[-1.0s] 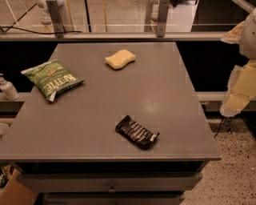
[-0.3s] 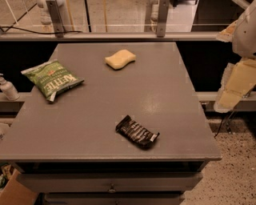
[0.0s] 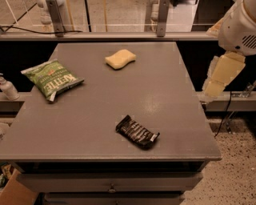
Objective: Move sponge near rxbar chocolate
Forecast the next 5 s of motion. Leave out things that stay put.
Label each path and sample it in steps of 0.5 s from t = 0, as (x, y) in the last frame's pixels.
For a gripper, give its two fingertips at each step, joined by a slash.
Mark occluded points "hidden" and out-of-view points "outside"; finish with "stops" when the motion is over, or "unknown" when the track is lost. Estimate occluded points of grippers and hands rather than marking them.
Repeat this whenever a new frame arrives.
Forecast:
yellow sponge: (120, 59) (120, 59) (120, 59) (120, 59) (120, 59) (120, 59) (120, 59) (121, 59) (123, 57) (127, 55) (130, 52)
robot gripper with yellow fingers: (207, 100)/(207, 33) (181, 86)/(188, 32) (159, 80)/(171, 36) (144, 78)/(155, 40) (130, 77)/(141, 45) (124, 76)/(133, 47) (120, 74)/(128, 49) (120, 69)/(125, 54) (124, 65)/(125, 56) (129, 63)/(130, 54) (134, 59)/(133, 51)

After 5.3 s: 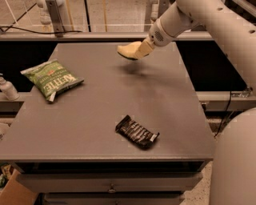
yellow sponge: (132, 50) (139, 57) (148, 68) (162, 80) (167, 84) (168, 92) (169, 105) (168, 105) (167, 106) (168, 109) (169, 112)
robot gripper with yellow fingers: (136, 57)/(136, 49) (146, 61)/(145, 53) (160, 68)/(158, 60) (177, 79)/(174, 71) (182, 83)/(179, 75) (183, 91)/(180, 83) (184, 104)/(181, 96) (184, 104)/(181, 96) (184, 104)/(180, 95) (183, 109)/(187, 88) (182, 115)/(194, 80)

